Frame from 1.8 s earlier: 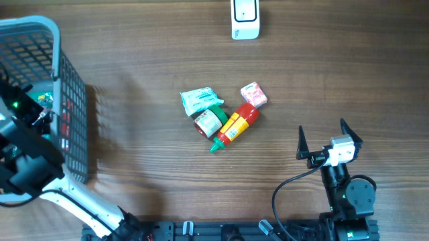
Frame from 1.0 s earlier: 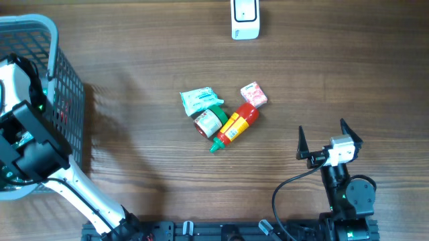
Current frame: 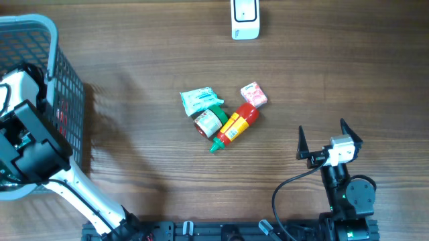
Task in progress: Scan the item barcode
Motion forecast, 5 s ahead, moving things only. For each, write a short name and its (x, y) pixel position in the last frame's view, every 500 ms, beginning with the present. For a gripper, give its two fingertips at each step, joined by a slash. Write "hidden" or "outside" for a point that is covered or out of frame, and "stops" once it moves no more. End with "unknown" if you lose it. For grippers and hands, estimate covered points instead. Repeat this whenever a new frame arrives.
green 3M gloves packet: (27, 134) (14, 97) (3, 63) (83, 46) (151, 76) (176, 98) (174, 104) stops
robot's left gripper: (39, 142)/(39, 142) (24, 130)/(23, 130) outside (72, 66)/(72, 66) (140, 81)/(140, 80) (163, 114)/(166, 108) (162, 80)/(185, 60) (0, 81)/outside (22, 121)/outside (60, 131)/(40, 119) (69, 139)/(50, 125)

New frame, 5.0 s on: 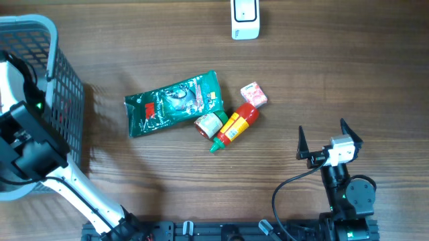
red stick sachet: (64, 124) (64, 124) (23, 125) (117, 119) (210, 113) (259, 113) (270, 116) (268, 116) (265, 116) stops
robot's left gripper: (69, 139)/(50, 125) (56, 141)/(56, 141) (9, 147)/(9, 147) (16, 113)/(15, 113) (182, 89)/(182, 89) (266, 88)/(266, 88) (257, 100)/(267, 100) (157, 114)/(195, 114) (114, 142)/(155, 130) (80, 175)/(121, 154) (79, 175)/(121, 154)

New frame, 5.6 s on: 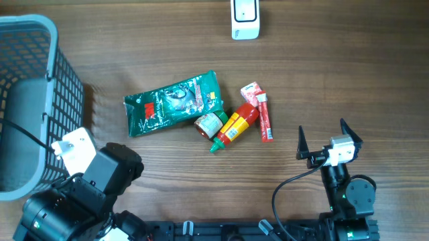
red sauce bottle with yellow label and green nozzle: (235, 126) (235, 126) (235, 126) (235, 126) (235, 126) (235, 126) (235, 126) (235, 127) (244, 132) (253, 130) (246, 128)
robot's right gripper: (301, 127)/(338, 120) (299, 128)/(338, 118) (286, 132)/(310, 126) (277, 111)/(303, 116) (263, 123)/(286, 134) (261, 118)/(284, 125) (239, 113)/(261, 123) (238, 109)/(254, 123) (241, 111)/(254, 120) (266, 105)/(282, 114) (252, 110)/(267, 121)

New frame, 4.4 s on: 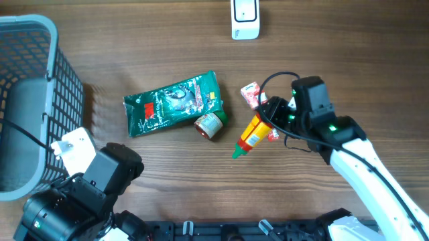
green 3M gloves packet: (174, 104) (174, 104) (174, 104) (174, 104) (174, 104) (174, 104) (167, 103) (153, 99) (148, 98) stops
red sauce bottle with yellow label and green nozzle: (255, 131) (247, 126) (245, 138) (245, 139) (243, 138) (240, 137) (232, 136) (220, 138) (219, 138) (220, 137) (214, 137)
small jar with green lid: (210, 123) (210, 123) (210, 123) (210, 123) (210, 123) (210, 123) (202, 125) (192, 128) (192, 128) (192, 128) (187, 130)
robot's right gripper: (261, 108)/(276, 117) (253, 102)/(267, 112) (251, 118)/(276, 133) (275, 135)/(277, 136) (253, 123)/(255, 123) (234, 117)/(252, 122) (223, 121)/(240, 122) (219, 128)/(227, 125) (212, 137)/(228, 132) (205, 129)/(222, 122) (200, 125)/(213, 121)

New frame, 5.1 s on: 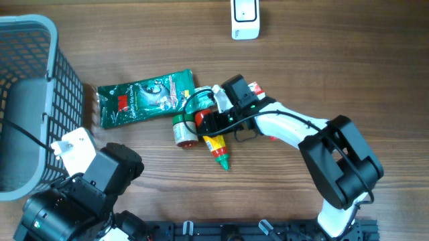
red sauce bottle with yellow label and green nozzle: (212, 137) (226, 138) (233, 144) (233, 146) (235, 130) hidden hidden hidden hidden hidden hidden
small jar with green lid: (185, 131) (187, 130) (187, 130) (196, 128) (198, 128) (198, 128) (198, 128) (197, 128) (189, 129) (190, 129) (193, 129)
robot's right gripper: (200, 130)/(214, 126) (223, 119)/(229, 117) (228, 130)/(227, 132) (228, 130)/(227, 131) (224, 117)/(231, 115) (246, 81)/(263, 79) (252, 29)/(272, 22) (245, 4)/outside outside outside outside

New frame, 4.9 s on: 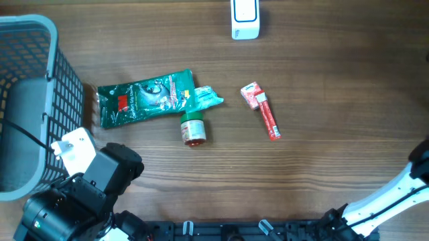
red stick sachet: (267, 116) (267, 116) (267, 116) (267, 116) (267, 118) (268, 116) (291, 100) (298, 80) hidden hidden hidden
robot's right gripper: outside (303, 53)/(327, 57) (276, 100)/(286, 102) (255, 110)/(261, 109) (257, 115)/(259, 115) (259, 118)/(259, 118) (296, 77)/(297, 77) (309, 79)/(309, 80) (299, 30)/(299, 30) outside outside

